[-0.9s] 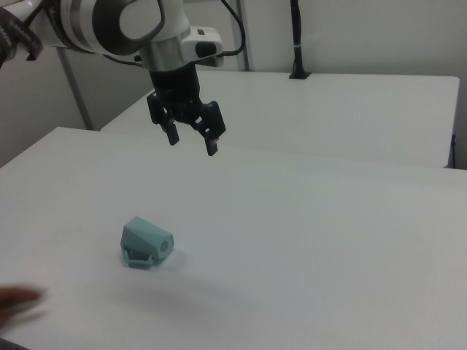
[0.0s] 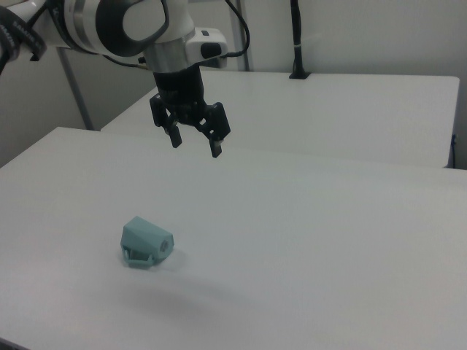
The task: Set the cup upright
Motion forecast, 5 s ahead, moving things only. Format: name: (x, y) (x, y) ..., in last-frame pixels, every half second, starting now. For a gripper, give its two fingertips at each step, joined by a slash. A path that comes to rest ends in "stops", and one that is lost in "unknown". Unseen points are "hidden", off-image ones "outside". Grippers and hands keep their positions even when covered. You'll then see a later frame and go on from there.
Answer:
teal hexagonal mug: (146, 241) (146, 241) (146, 241) (146, 241) (146, 241) (146, 241) (146, 241) (146, 241) (147, 240) (145, 223) (153, 209)
gripper: (217, 153)/(181, 144) (180, 141)/(147, 137) (128, 136)/(105, 140) (106, 153)/(95, 169) (106, 172)/(102, 191) (118, 194)/(116, 214) (135, 208)/(132, 229) (142, 222)/(141, 234) (145, 225)/(145, 228) (146, 219)/(146, 220) (148, 183)/(148, 184)

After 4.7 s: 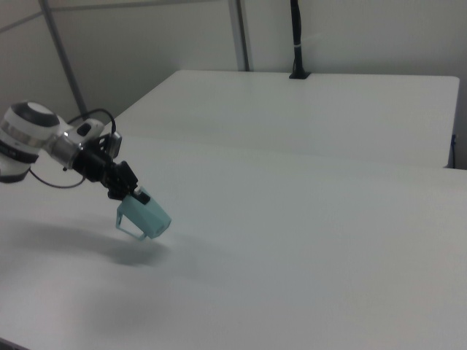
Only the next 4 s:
teal hexagonal mug: (144, 214) (161, 204) (178, 193) (186, 203) (190, 219) (195, 233) stops
gripper: (146, 201)/(146, 202) (154, 169)/(153, 169) (189, 187)/(188, 186) (208, 222)/(207, 221) (210, 237)/(209, 236) (210, 241)/(206, 237) (216, 230)/(198, 213) (207, 167)/(178, 154) (201, 159)/(167, 148)

